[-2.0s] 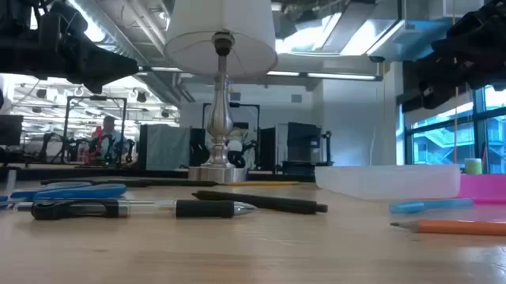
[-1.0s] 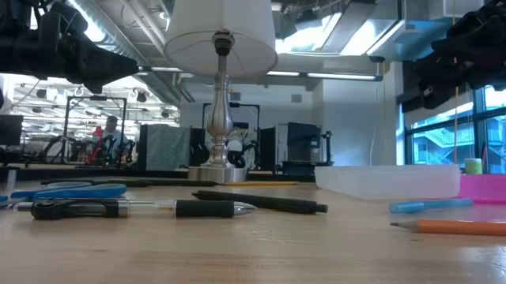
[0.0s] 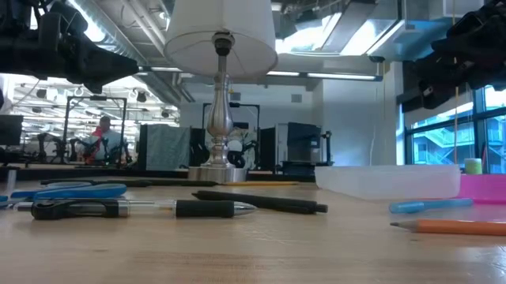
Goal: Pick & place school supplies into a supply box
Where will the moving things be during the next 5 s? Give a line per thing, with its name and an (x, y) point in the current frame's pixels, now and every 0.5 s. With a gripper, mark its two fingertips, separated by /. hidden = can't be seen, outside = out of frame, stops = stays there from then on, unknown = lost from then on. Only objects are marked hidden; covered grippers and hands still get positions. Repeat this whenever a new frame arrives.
robot's right gripper: (433, 47)/(411, 66) (433, 47)/(411, 66) (433, 47)/(411, 66) (424, 50)/(406, 70) (426, 50)/(411, 75) (439, 50)/(434, 72) outside outside outside outside outside

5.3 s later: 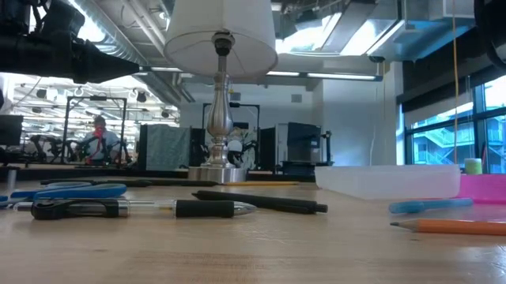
yellow pen: hidden hidden hidden hidden (413, 112) (387, 138) hidden hidden hidden hidden hidden
robot's right gripper: outside outside outside outside (396, 111)/(400, 114) (397, 174)/(402, 174) (401, 185)/(408, 185) (398, 182)/(410, 182) (316, 68)/(321, 75) outside outside/(292, 35)

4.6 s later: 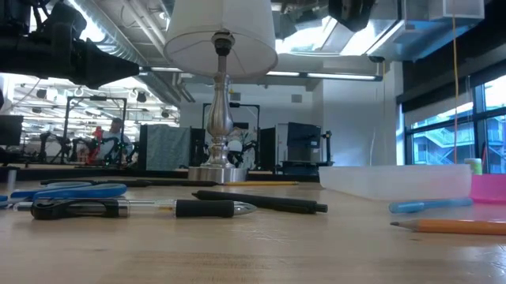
light blue pen: (431, 205) (431, 205) (431, 205) (431, 205) (431, 205) (431, 205) (431, 205) (431, 205) (445, 208) (445, 200) (407, 113)
robot's right gripper: outside outside/(293, 24) outside (439, 62)/(384, 83) (441, 178)/(396, 172) (433, 219)/(396, 204) (438, 220)/(406, 207) (441, 221)/(410, 208) (436, 218)/(423, 213) (428, 212)/(422, 210) (343, 102)/(346, 102)

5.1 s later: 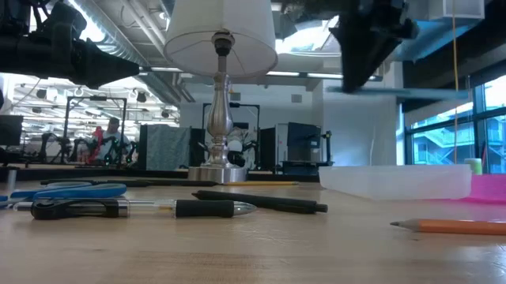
light blue pen: (398, 92) (398, 107) hidden hidden hidden hidden hidden hidden hidden hidden hidden
robot's right gripper: (351, 94)/(355, 94) (359, 134)/(363, 132) (363, 164)/(367, 162) (363, 169)/(368, 167) (341, 175)/(346, 174) (340, 177)/(346, 176) (350, 193)/(355, 192) (349, 192)/(354, 190) (349, 182)/(362, 179) (351, 118)/(361, 124) outside

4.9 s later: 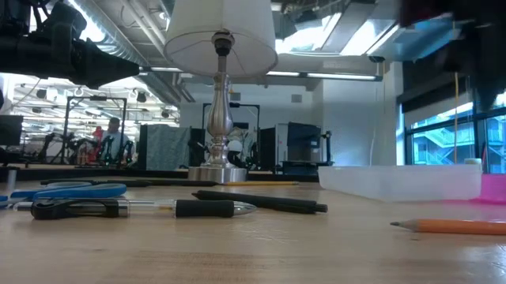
orange pencil: (452, 226) (452, 226) (452, 226) (452, 226) (452, 226) (452, 226) (452, 226) (450, 223) (441, 211) (435, 214) (439, 195)
robot's right gripper: outside/(499, 112) outside outside outside outside outside outside outside outside outside outside

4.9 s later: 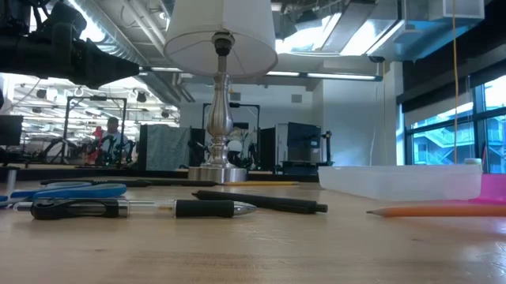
orange pencil: (441, 211) (431, 135) (410, 141) (390, 146) (383, 154) (412, 170) hidden hidden hidden hidden hidden
robot's right gripper: outside outside outside (444, 134)/(445, 134) (427, 136)/(428, 136) (458, 159)/(459, 158) (435, 164)/(438, 164) (422, 158)/(426, 157) (288, 76)/(298, 95) (289, 126)/(294, 137) (294, 187)/(296, 183)

